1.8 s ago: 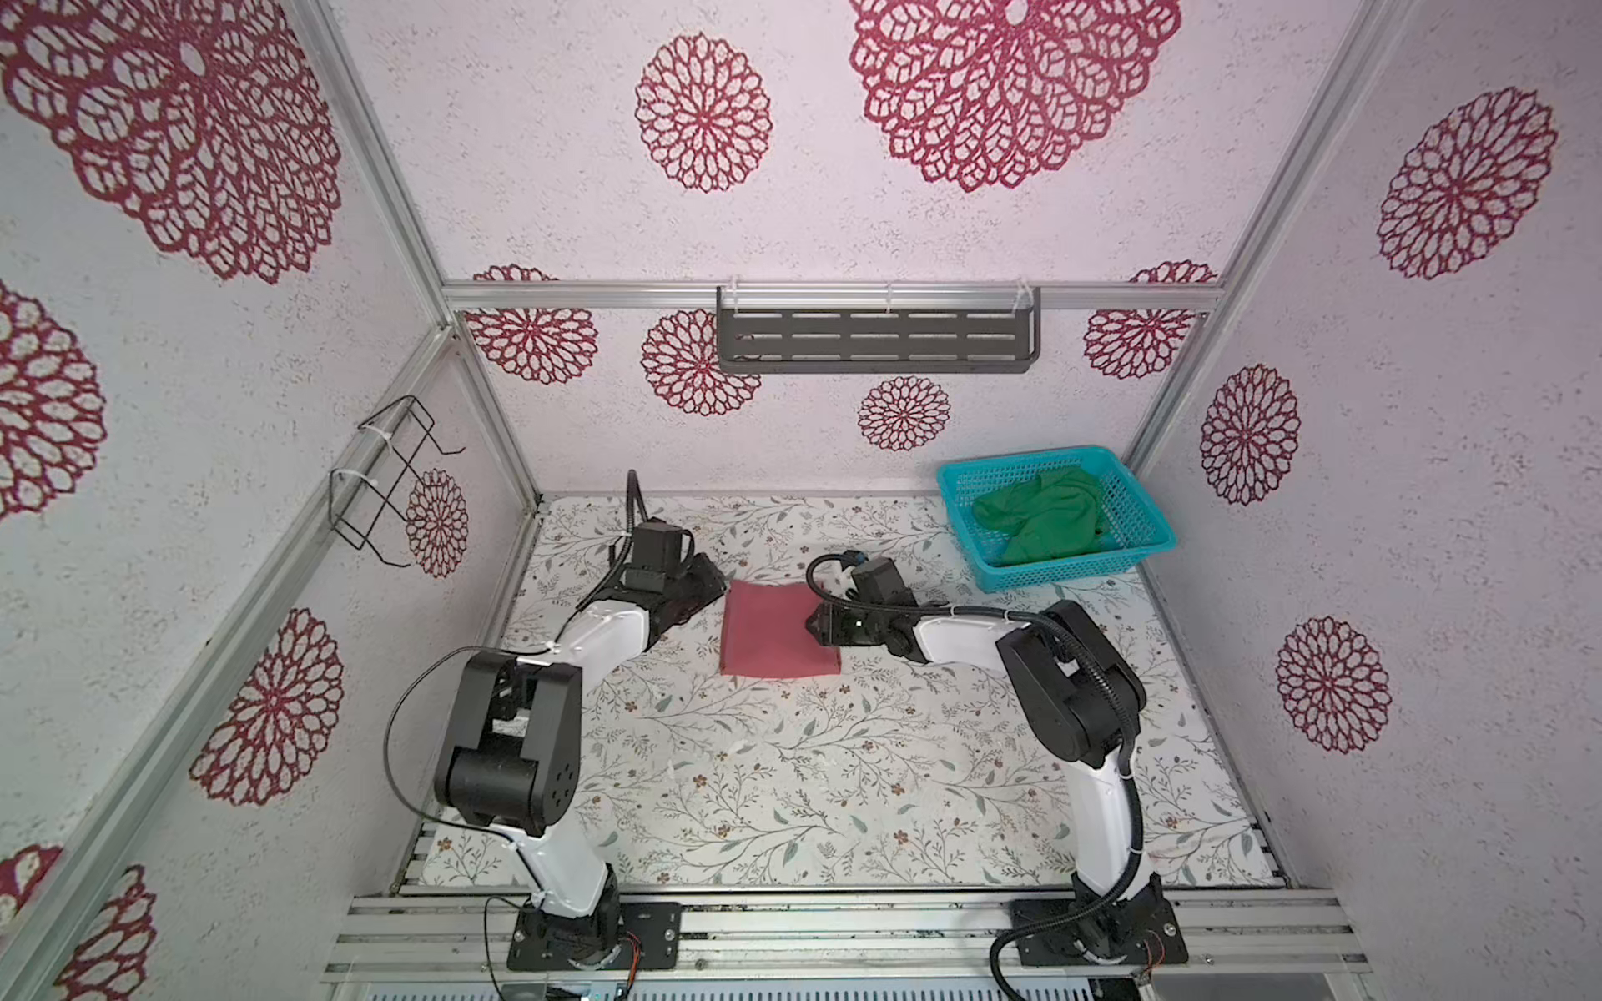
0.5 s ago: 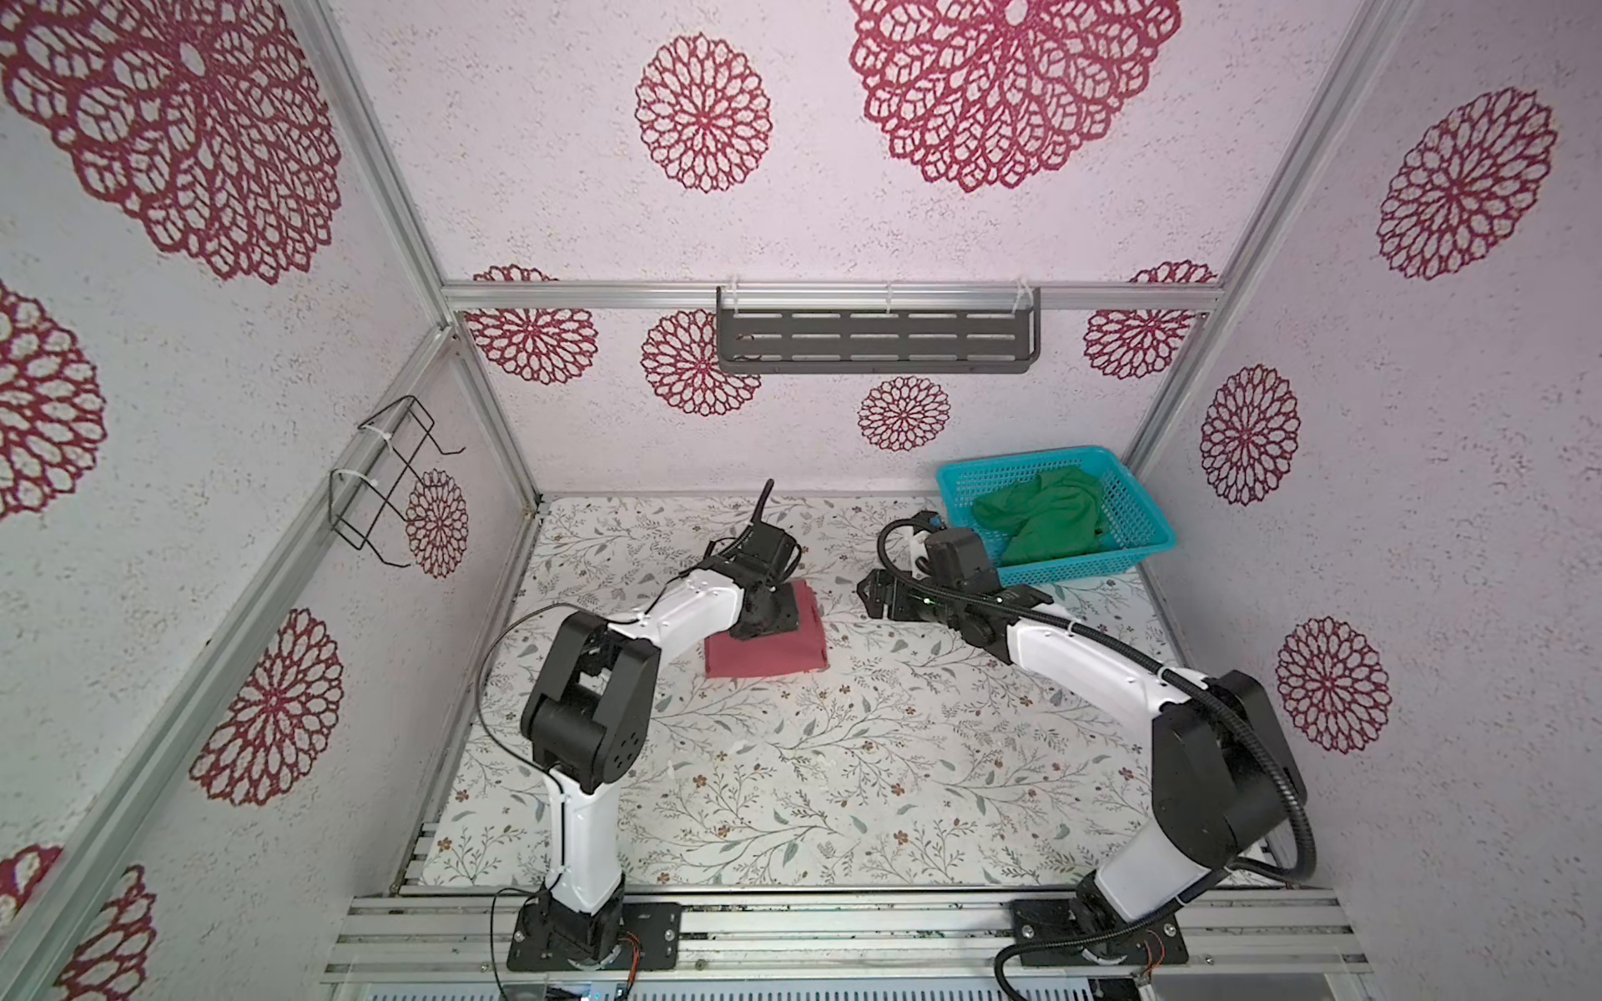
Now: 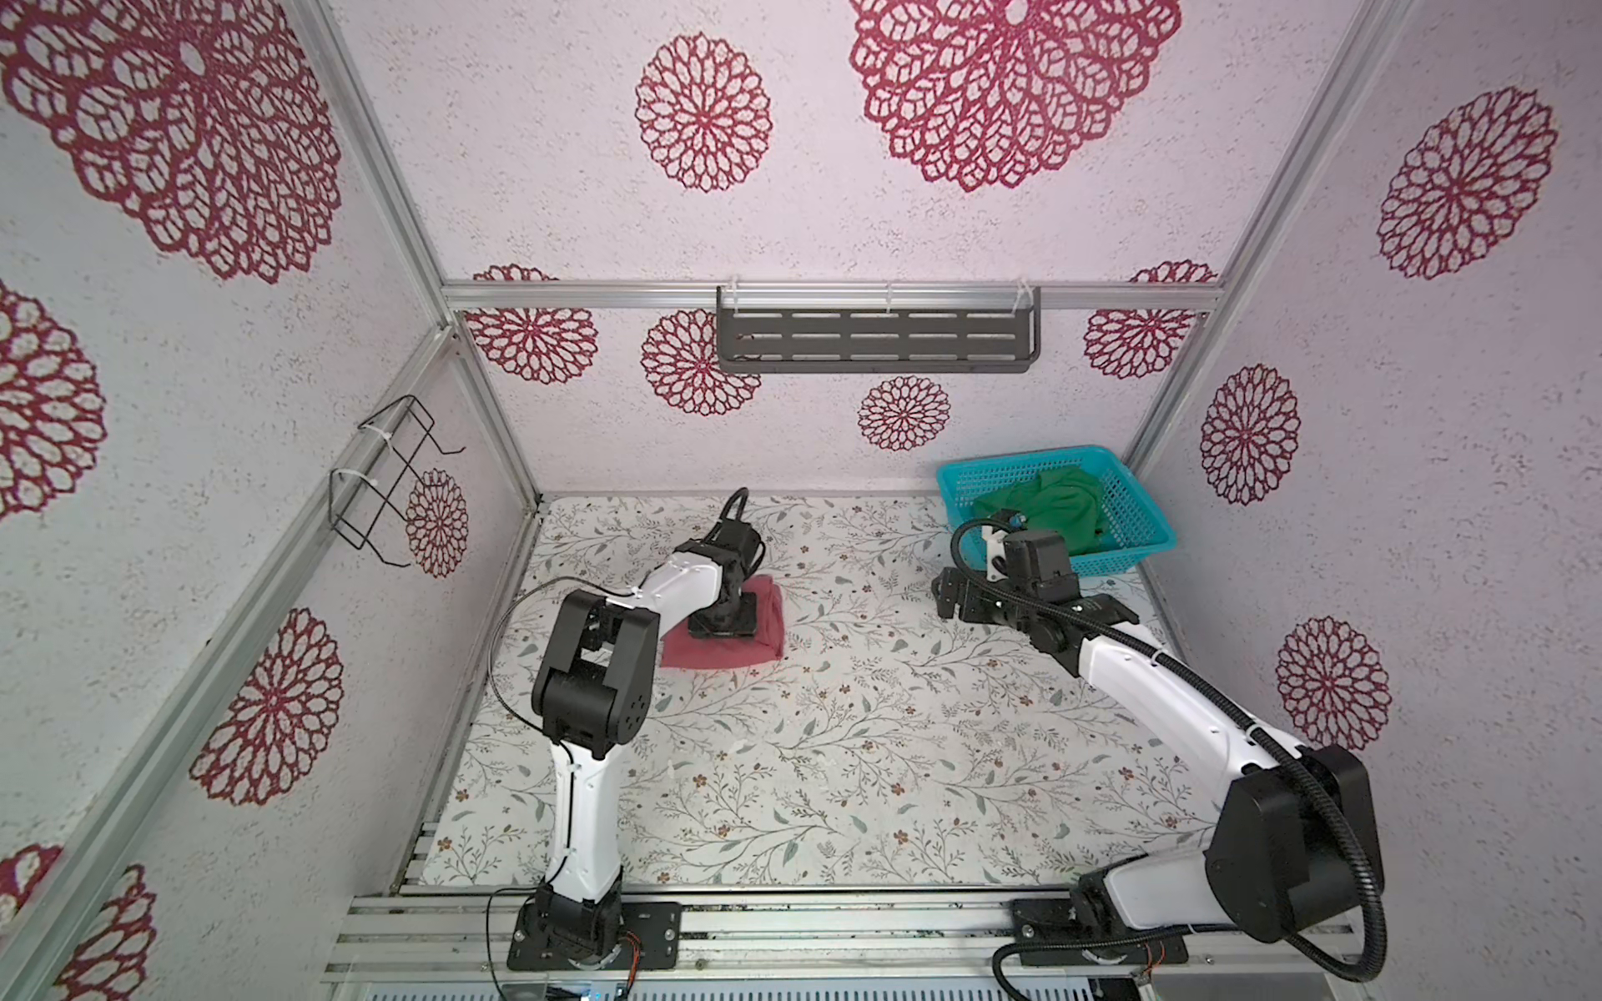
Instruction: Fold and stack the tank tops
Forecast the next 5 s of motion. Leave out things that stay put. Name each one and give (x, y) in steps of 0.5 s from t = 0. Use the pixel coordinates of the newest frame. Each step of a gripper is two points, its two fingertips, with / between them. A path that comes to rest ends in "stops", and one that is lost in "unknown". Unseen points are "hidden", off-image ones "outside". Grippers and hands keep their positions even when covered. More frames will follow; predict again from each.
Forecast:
red folded tank top: (723, 623) (626, 586) (624, 581) (621, 581) (619, 579) stops
green tank top: (1046, 516) (1046, 516) (1046, 516) (1046, 516) (1046, 516) (1046, 519) (1046, 515) (1013, 491) (937, 548) (904, 664) (904, 665)
robot's left gripper: (710, 632)/(741, 632) (611, 586)/(639, 587) (591, 567)/(638, 571) (593, 605)/(635, 598) (573, 642)/(605, 634) (546, 620)/(578, 612) (521, 607)/(578, 590) (656, 609)/(712, 598) (671, 614)/(722, 600) (682, 660)/(728, 644) (769, 655)/(805, 644)
robot's right gripper: (933, 585)/(990, 590) (965, 602)/(1022, 609) (1042, 562)/(1104, 581) (1054, 496)/(1105, 513) (1052, 510)/(1099, 526) (1048, 512)/(1093, 530) (1061, 519)/(1062, 520) (1071, 397)/(1073, 398) (983, 448)/(985, 447) (1001, 596)/(1053, 610) (915, 732)/(938, 736)

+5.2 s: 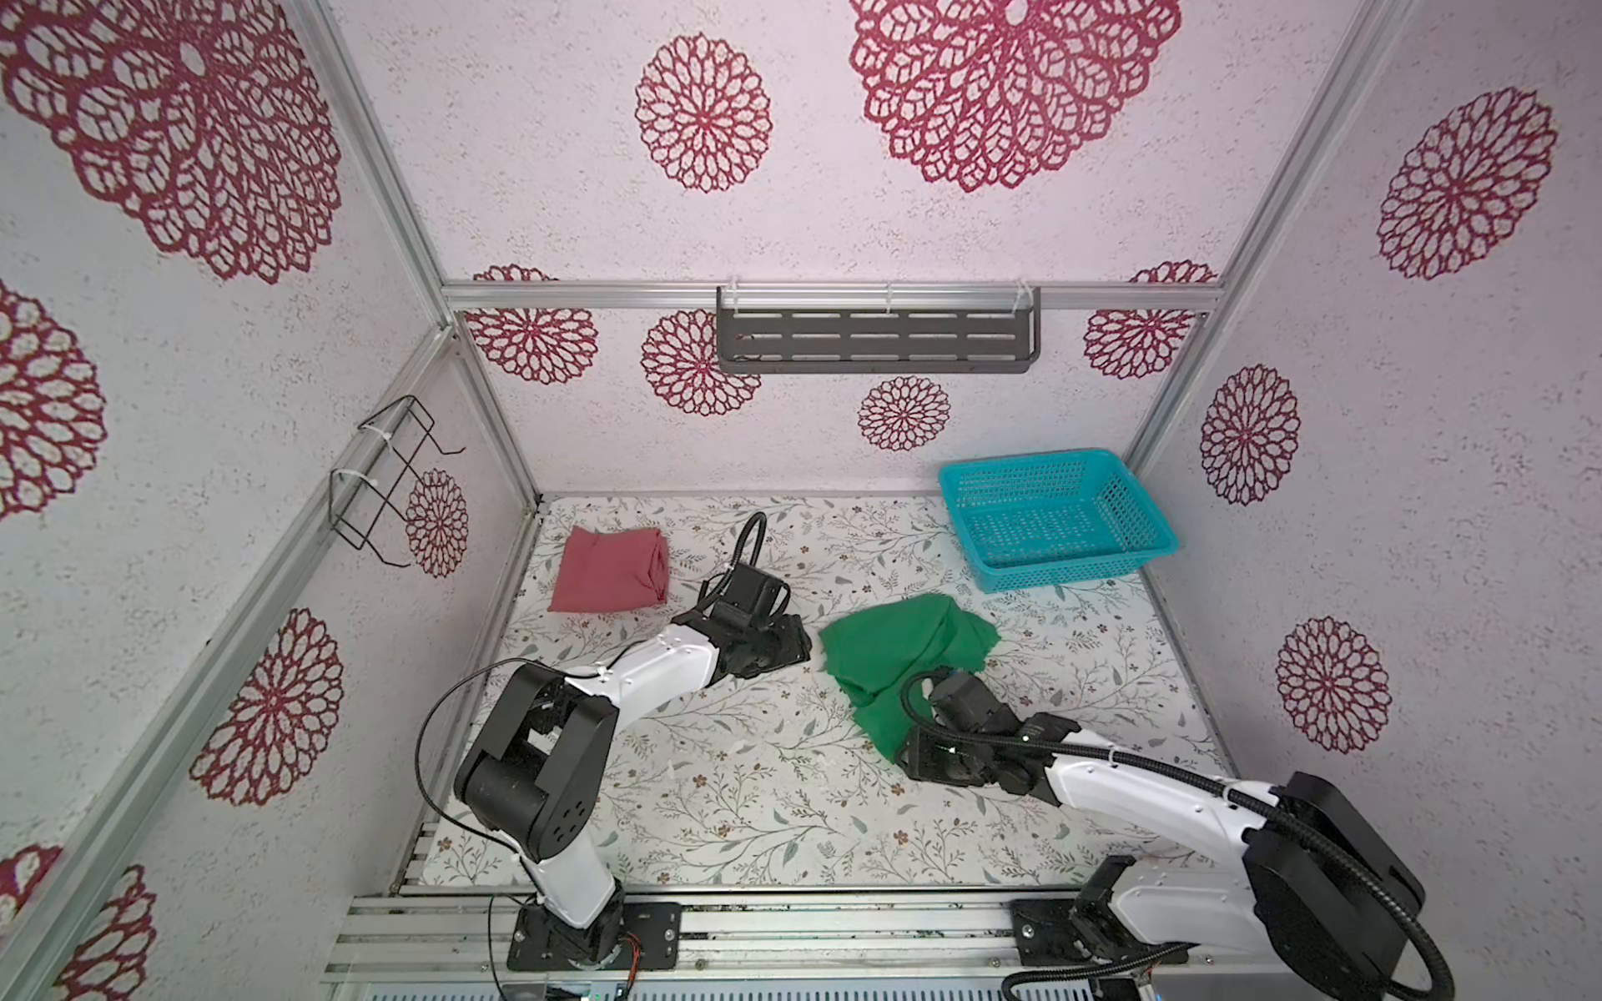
green tank top: (904, 666) (908, 667) (915, 668) (931, 673) (905, 665) (882, 658) (872, 652) (869, 651) (869, 651) (861, 616) (848, 551)
robot's left gripper: (775, 654)/(809, 642) (764, 658)/(799, 646) (770, 657)/(806, 645) (825, 661)/(860, 650) (844, 638)/(845, 638) (757, 513)/(762, 512) (725, 597)/(770, 595) (782, 721)/(818, 712) (807, 724)/(818, 720) (796, 685)/(797, 684) (744, 464)/(744, 464)
robot's right gripper: (895, 758)/(918, 762) (880, 746)/(900, 752) (968, 726)/(969, 727) (1043, 727)/(1044, 728) (1025, 707)/(1027, 707) (1035, 664)/(1036, 665) (1029, 674)/(1031, 674) (1016, 677)/(1017, 678) (1017, 682)/(1018, 683) (995, 691)/(996, 691) (994, 515)/(995, 515)

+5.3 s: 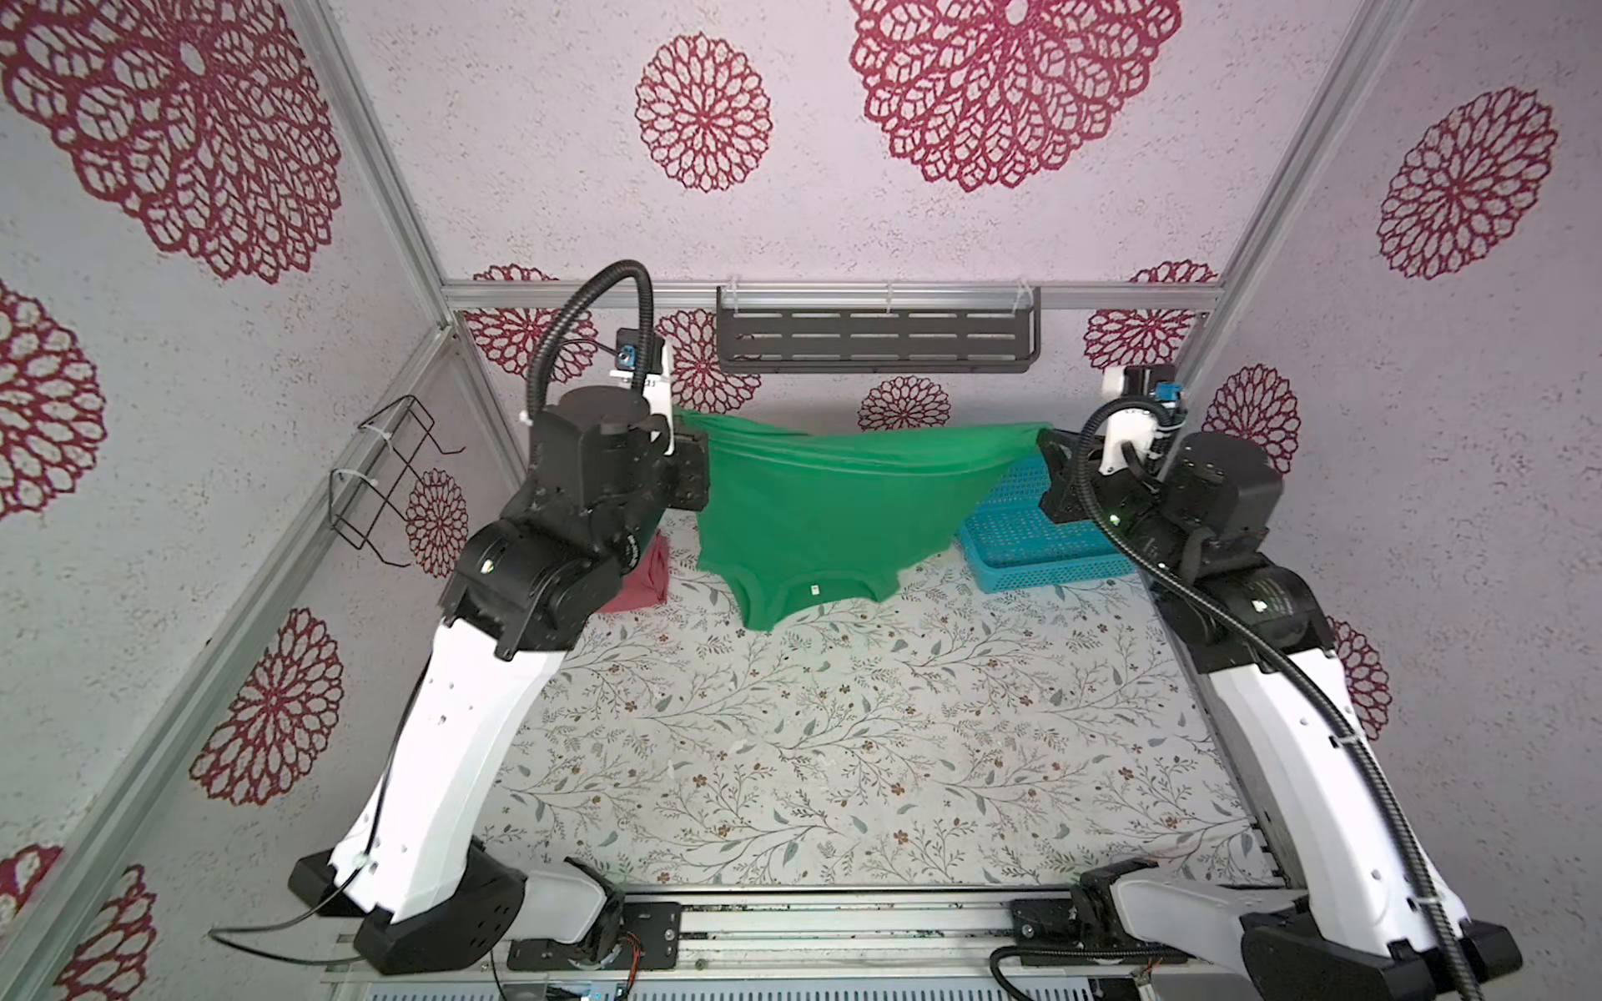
green tank top: (838, 508) (829, 596) (798, 561) (834, 493) (845, 531) (840, 641) (838, 663) (836, 663) (833, 671) (824, 690) (814, 698)
robot's left gripper: (677, 421)/(678, 422) (612, 454)/(613, 454) (675, 410)/(676, 410) (696, 358)/(697, 358) (707, 636)/(708, 636) (711, 782)/(715, 781) (690, 683)/(734, 675) (747, 605)/(773, 602) (709, 669)/(732, 663) (667, 752)/(707, 735) (701, 617)/(734, 607)
robot's right gripper: (1043, 434)/(1045, 433) (1057, 445)/(1059, 444) (958, 419)/(960, 419) (1006, 354)/(1007, 354) (971, 608)/(972, 608) (974, 767)/(975, 767) (964, 674)/(997, 680) (911, 727)/(934, 729) (936, 705)/(957, 707) (919, 625)/(947, 620) (900, 681)/(926, 678)

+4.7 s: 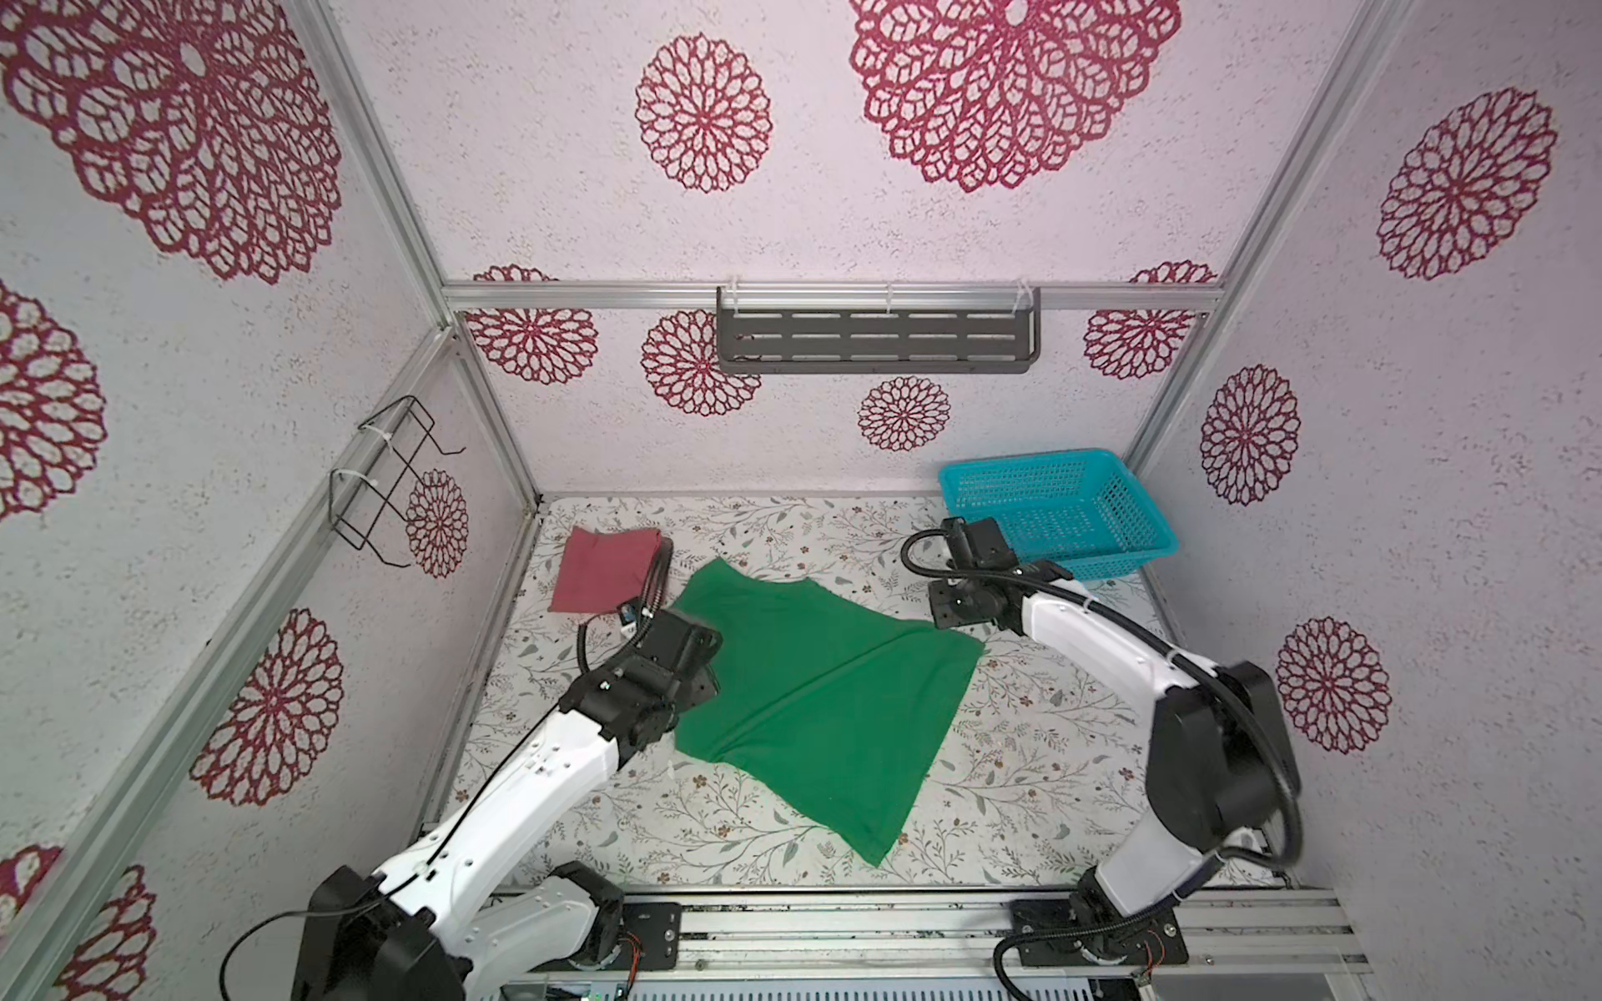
green tank top: (821, 698) (809, 698) (801, 711) (825, 708) (823, 698) (817, 685) (811, 676) stops
robot's left gripper: (664, 687)/(702, 669) (710, 617)/(741, 609) (659, 687)/(690, 673) (640, 661)/(673, 644) (705, 650)/(736, 640) (679, 616)/(710, 606) (666, 579)/(716, 568) (749, 787)/(786, 762) (748, 794)/(768, 761) (740, 794)/(751, 769) (742, 780)/(748, 766)
robot's right gripper: (932, 606)/(961, 602) (907, 715)/(933, 713) (951, 695)/(976, 696) (956, 648)/(981, 647) (944, 717)/(965, 718) (921, 674)/(942, 675) (946, 669)/(979, 669) (958, 729)/(986, 732) (962, 737)/(991, 741) (963, 743)/(990, 748) (964, 762)/(991, 768)

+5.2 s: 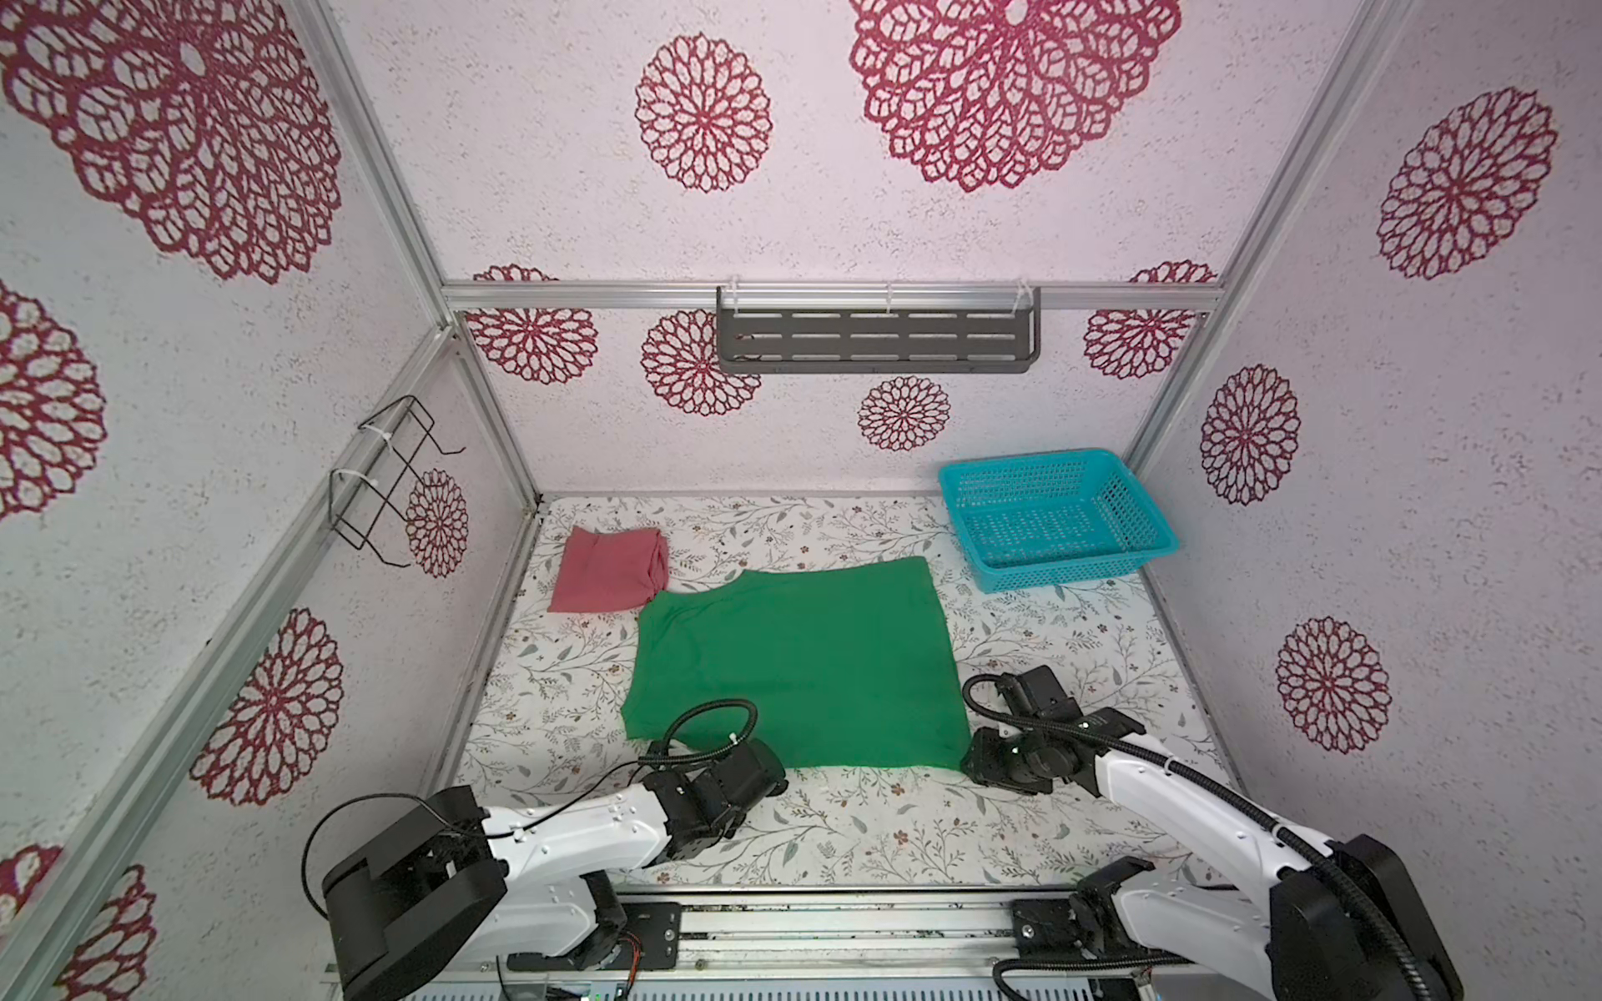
robot's left gripper: (739, 777)/(744, 766) (739, 771)/(740, 770) (732, 771)/(733, 771) (723, 761)/(724, 760) (741, 717)/(742, 717) (741, 680)/(742, 679) (722, 653)/(741, 645) (640, 690)/(679, 680) (630, 738)/(655, 731) (631, 707)/(632, 707) (618, 678)/(633, 672)
robot's right gripper: (961, 768)/(986, 774) (960, 767)/(971, 770) (973, 776)/(974, 776) (980, 759)/(982, 759) (982, 716)/(983, 716) (970, 675)/(971, 676) (958, 653)/(966, 653) (961, 656)/(978, 656) (950, 685)/(967, 686) (945, 681)/(962, 682) (941, 670)/(957, 670)

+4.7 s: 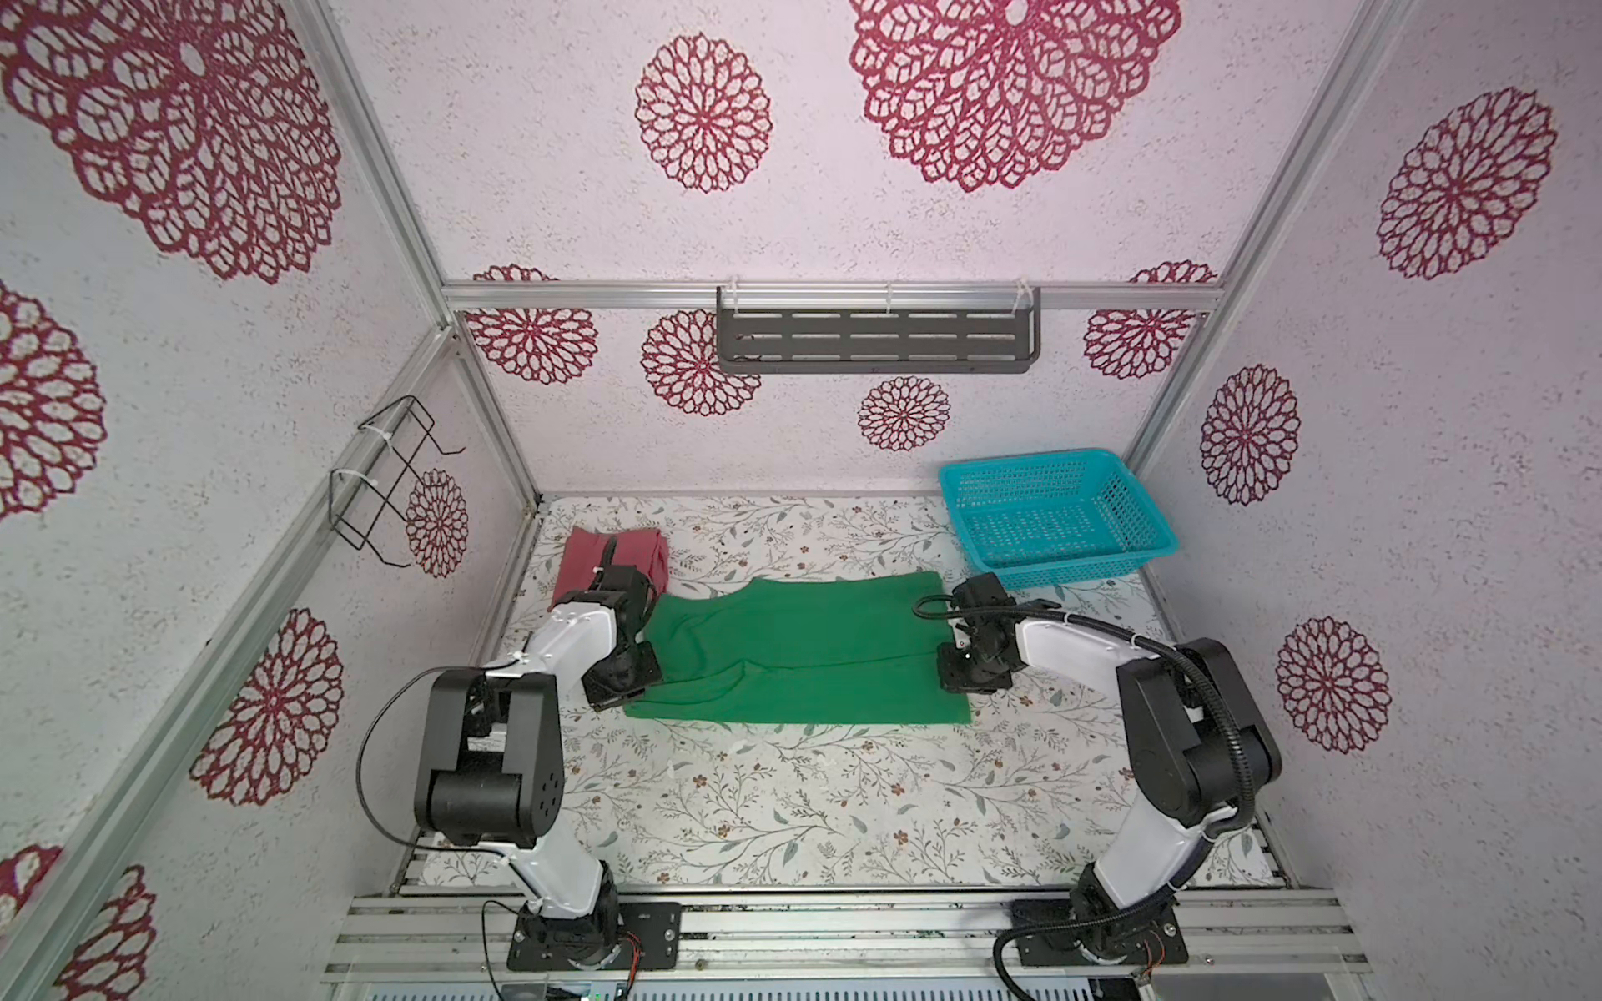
green tank top: (806, 651) (804, 651) (804, 651) (804, 650) (803, 655) (802, 675) (804, 689) (804, 696) (807, 710) (809, 723) (809, 723)
robot's left gripper: (628, 700)/(629, 699) (605, 674)/(629, 666) (642, 677)/(671, 667) (647, 701)/(670, 691) (642, 700)/(661, 691) (645, 776)/(665, 766) (616, 752)/(648, 737) (725, 706)/(754, 698) (736, 731)/(764, 723) (732, 664)/(763, 660) (745, 629)/(768, 630)
robot's right gripper: (943, 683)/(959, 684) (942, 668)/(959, 668) (933, 681)/(951, 681) (939, 708)/(956, 708) (941, 700)/(957, 700) (950, 735)/(967, 736) (964, 726)/(983, 727) (929, 676)/(944, 676) (941, 713)/(957, 714) (961, 667)/(979, 669) (962, 659)/(980, 661)

